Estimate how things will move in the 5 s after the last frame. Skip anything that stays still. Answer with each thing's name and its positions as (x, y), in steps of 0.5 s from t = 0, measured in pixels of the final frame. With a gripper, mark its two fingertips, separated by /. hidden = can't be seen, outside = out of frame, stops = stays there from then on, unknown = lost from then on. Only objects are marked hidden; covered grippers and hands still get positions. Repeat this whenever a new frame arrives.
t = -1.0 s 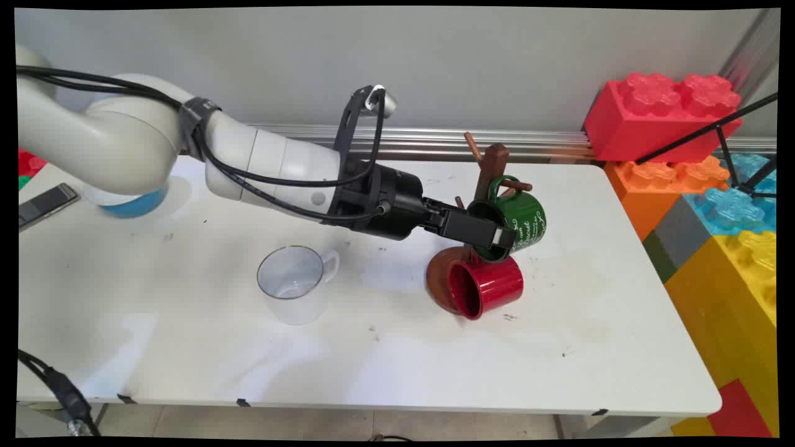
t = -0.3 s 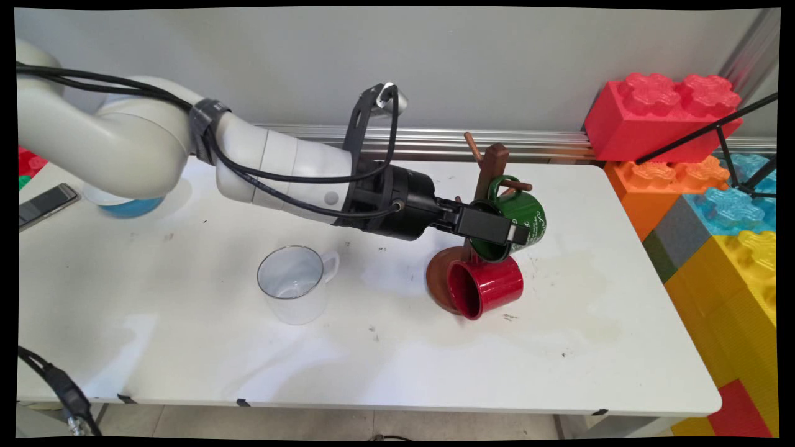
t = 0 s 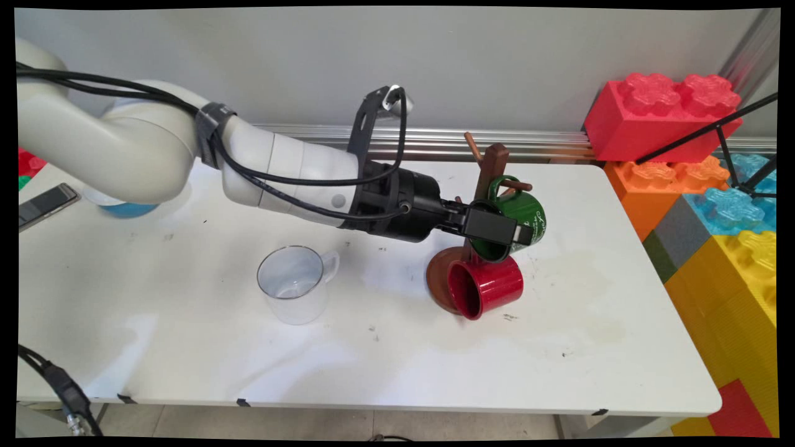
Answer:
green mug with white lettering: (508, 223) (508, 223) (508, 223) (508, 223) (520, 219) (526, 226) (537, 235) (536, 238) (520, 232) (502, 230) (479, 230)
robot gripper: (532, 236)/(498, 222) (543, 235)/(508, 221) (549, 236)/(513, 222) (543, 234)/(519, 225) (528, 232)/(524, 229) (530, 239)/(526, 236) (537, 248)/(534, 245) (535, 252)/(531, 248) (515, 246)/(512, 242) (492, 243)/(490, 239) (465, 240)/(464, 235)

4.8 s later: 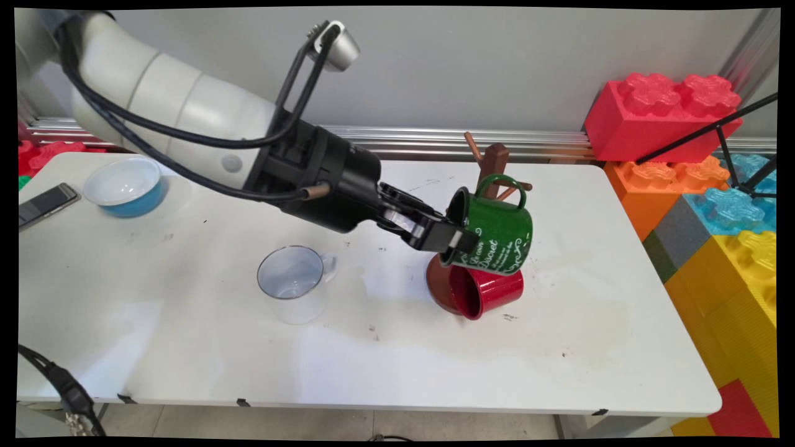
green mug with white lettering: (488, 232) (466, 228) (426, 212) (387, 195) (360, 183) (340, 178) (345, 190) (350, 202) (354, 212) (358, 216) (363, 221)
robot gripper: (476, 245)/(475, 240) (450, 234)/(449, 229) (411, 217)/(410, 212) (371, 199)/(372, 195) (344, 186)/(345, 182) (325, 179)/(327, 175) (331, 191)/(333, 187) (337, 204)/(339, 200) (342, 213)/(345, 209) (346, 218)/(349, 214) (352, 224)/(355, 220)

